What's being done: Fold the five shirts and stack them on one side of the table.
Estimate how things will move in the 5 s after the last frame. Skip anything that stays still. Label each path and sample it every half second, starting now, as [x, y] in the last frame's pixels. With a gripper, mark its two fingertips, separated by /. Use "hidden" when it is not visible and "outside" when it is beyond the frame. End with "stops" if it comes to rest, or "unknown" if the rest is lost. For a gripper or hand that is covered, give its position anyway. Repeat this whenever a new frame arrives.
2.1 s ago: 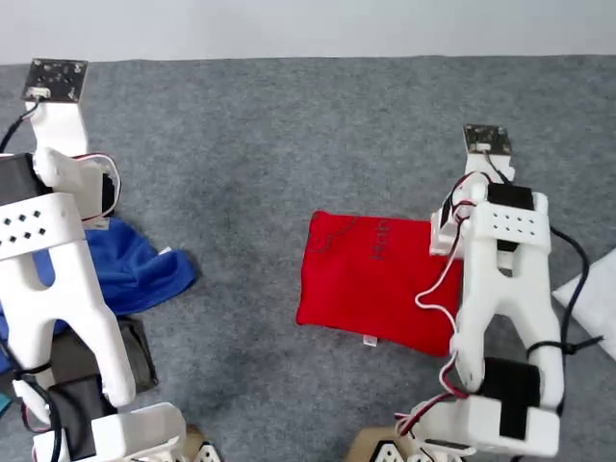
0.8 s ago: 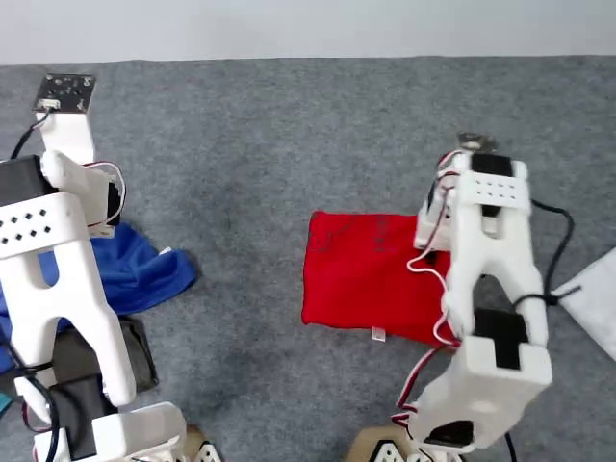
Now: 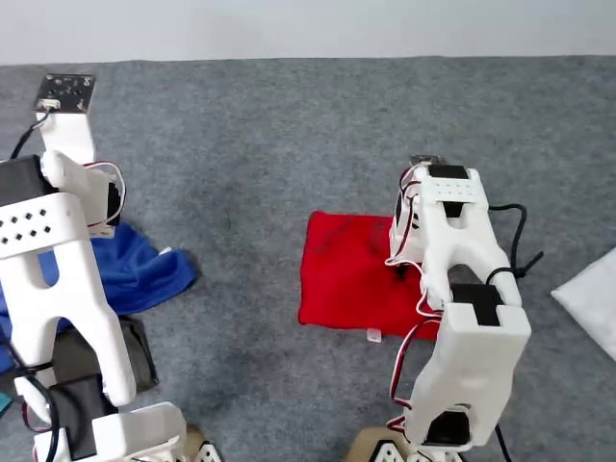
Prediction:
red folded shirt: [381, 275] [402, 259] [422, 242] [434, 233] [435, 235] [436, 235] [443, 233] [466, 226] [489, 218] [571, 240] [610, 270]
left gripper: [100, 237]/[85, 239] [108, 238]/[92, 239] [115, 238]/[100, 239] [119, 239]/[104, 239] [119, 239]/[104, 239] [119, 239]/[104, 239] [119, 239]/[104, 239] [119, 239]/[104, 239] [119, 239]/[104, 239] [119, 239]/[104, 239] [126, 239]/[110, 238]
right gripper: [400, 275]/[425, 271] [429, 248]/[449, 242] [457, 220]/[473, 213] [464, 203]/[484, 203] [444, 206]/[477, 223] [439, 225]/[469, 243] [444, 232]/[459, 241] [477, 221]/[491, 229] [510, 210]/[523, 218] outside outside

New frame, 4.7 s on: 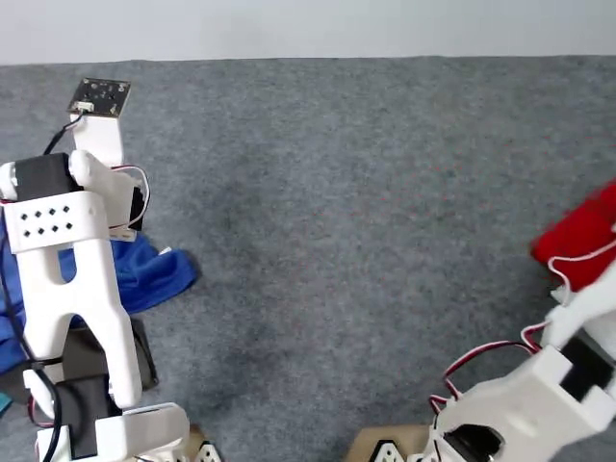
red folded shirt: [603, 248] [614, 284] [614, 295] [614, 295] [614, 298] [614, 298] [614, 298] [614, 298] [614, 298] hidden hidden
left gripper: [119, 239]/[104, 239] [130, 239]/[115, 237] [135, 238]/[119, 236] [135, 238]/[119, 236] [135, 238]/[119, 236] [135, 238]/[119, 236] [135, 245]/[119, 243] [133, 262]/[114, 260] [127, 271]/[100, 265] [117, 269]/[77, 254] [129, 279]/[82, 252]
right gripper: outside outside outside outside outside outside outside [599, 289]/[612, 300] outside [543, 306]/[564, 314] [541, 307]/[562, 315]

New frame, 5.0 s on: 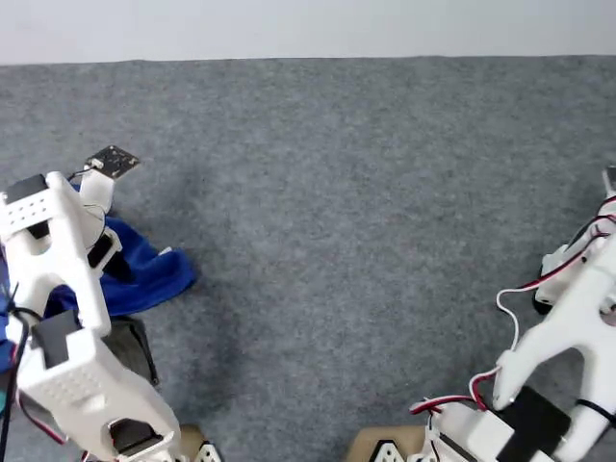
blue shirt: [75, 269] [74, 269] [157, 269] [240, 269] [307, 269] [310, 265] [309, 264] [308, 264] [308, 264] [308, 263] [303, 258]
left gripper: [129, 279]/[82, 252] [111, 269]/[99, 261] [176, 264]/[165, 256] [242, 258]/[232, 251] [290, 260]/[277, 251] [265, 288]/[237, 273] [269, 342]/[250, 311] [278, 374]/[266, 335] [275, 359]/[265, 333] [248, 311]/[243, 301] [184, 229]/[174, 222]
right gripper: [541, 307]/[562, 315] [541, 307]/[562, 315] [548, 309]/[568, 316] [555, 310]/[573, 317] [558, 310]/[575, 316] [546, 304]/[565, 309] [544, 302]/[563, 308] [539, 308]/[559, 313] [531, 316]/[552, 320] stops

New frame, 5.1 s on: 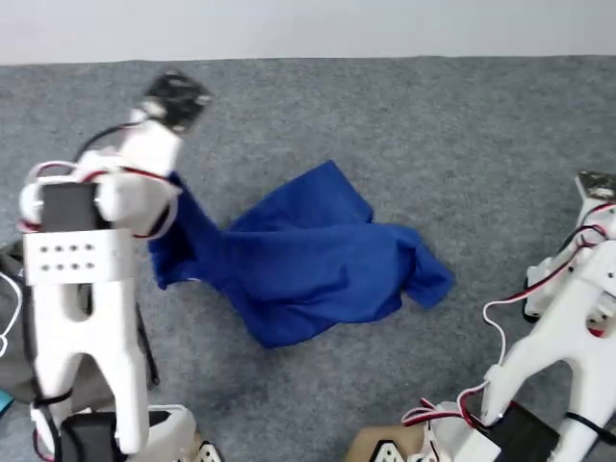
blue shirt: [297, 256] [274, 262] [280, 263] [282, 264] [282, 264] [282, 264] [282, 264] [282, 264] [281, 263] [277, 261] [269, 257]
left gripper: [157, 221]/[145, 216] [69, 258]/[58, 252] [87, 273]/[65, 259] [104, 271]/[73, 254] [117, 259]/[81, 242] [119, 257]/[83, 242] [120, 255]/[84, 241] [121, 260]/[86, 244] [116, 267]/[92, 251] [98, 250]/[86, 243] [79, 226]/[68, 220]
right gripper: [529, 316]/[551, 320] [481, 294]/[502, 295] [480, 293]/[501, 295] [479, 293]/[500, 295] [478, 293]/[499, 295] [477, 295]/[498, 296] [476, 296]/[497, 297] [475, 297]/[497, 297] [475, 297]/[497, 297] [463, 292]/[484, 291] [433, 282]/[456, 278]

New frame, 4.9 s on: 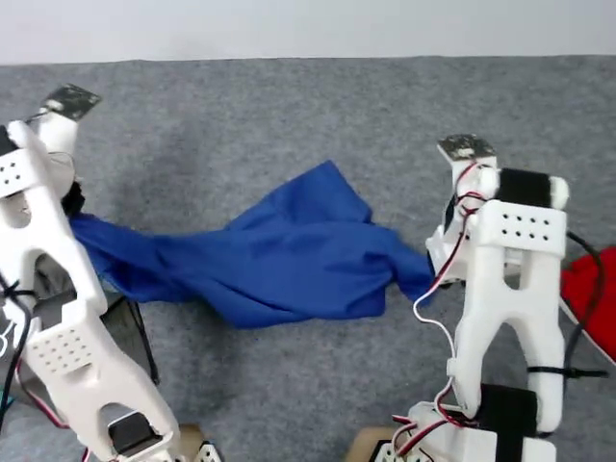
blue shirt: [269, 256] [269, 259] [269, 259] [269, 258] [269, 258] [269, 258] [269, 257] [269, 256] [269, 254] [255, 247] [251, 247]
left gripper: [77, 222]/[66, 217] [85, 241]/[74, 234] [85, 244]/[74, 237] [86, 247]/[75, 240] [85, 247]/[74, 240] [85, 249]/[73, 240] [90, 254]/[77, 243] [90, 249]/[78, 241] [90, 244]/[80, 238] [73, 220]/[62, 214] [74, 221]/[64, 216]
right gripper: [438, 281]/[460, 277] [416, 285]/[441, 279] [415, 282]/[439, 276] [414, 279]/[438, 273] [405, 277]/[428, 271] [390, 277]/[413, 271] [390, 276]/[413, 270] [389, 276]/[412, 270] [389, 275]/[412, 269] [355, 282]/[377, 273] [320, 302]/[340, 289]

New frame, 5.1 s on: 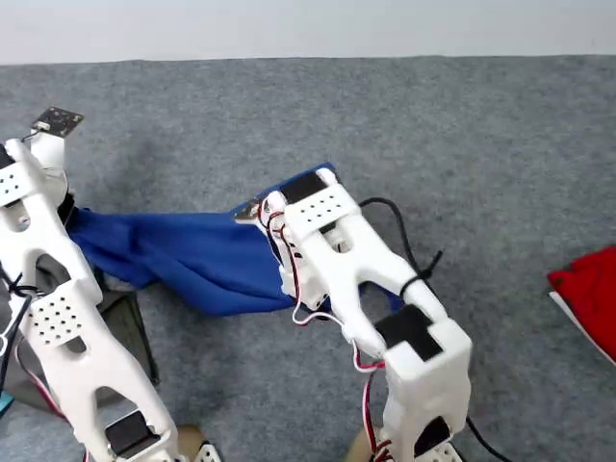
blue shirt: [250, 247] [252, 227] [254, 206] [256, 185] [246, 168] [230, 212] [251, 270] [273, 273] stops
left gripper: [75, 222]/[64, 217] [85, 188]/[74, 183] [94, 154]/[83, 149] [104, 119]/[92, 115] [60, 87]/[48, 85] [54, 112]/[41, 109] [134, 185]/[120, 180] [167, 218]/[154, 214] stops
right gripper: [314, 306]/[333, 293] [340, 270]/[357, 259] [366, 234]/[380, 225] [393, 197]/[404, 192] [459, 175]/[470, 167] [455, 204]/[467, 196] [416, 249]/[428, 243] [411, 217]/[430, 210] [395, 203]/[418, 195] [367, 208]/[390, 200] [340, 209]/[362, 200]

